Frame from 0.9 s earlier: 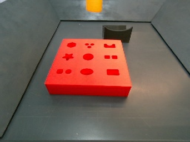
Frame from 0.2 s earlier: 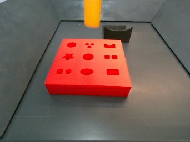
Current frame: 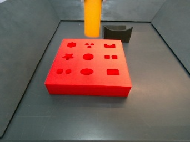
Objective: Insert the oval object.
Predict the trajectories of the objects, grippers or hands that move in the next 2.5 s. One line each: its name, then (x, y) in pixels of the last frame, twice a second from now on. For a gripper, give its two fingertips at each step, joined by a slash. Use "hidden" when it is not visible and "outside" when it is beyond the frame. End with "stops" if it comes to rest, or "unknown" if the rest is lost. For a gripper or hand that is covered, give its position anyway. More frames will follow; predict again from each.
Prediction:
orange oval peg: (93, 15) (92, 37) (82, 50) (85, 56) (87, 63) (89, 68)
robot gripper: (83, 2)/(104, 1) (83, 32)/(103, 30) (73, 47)/(91, 45) (77, 54)/(94, 52) (80, 62)/(96, 60) (82, 68)/(98, 66)

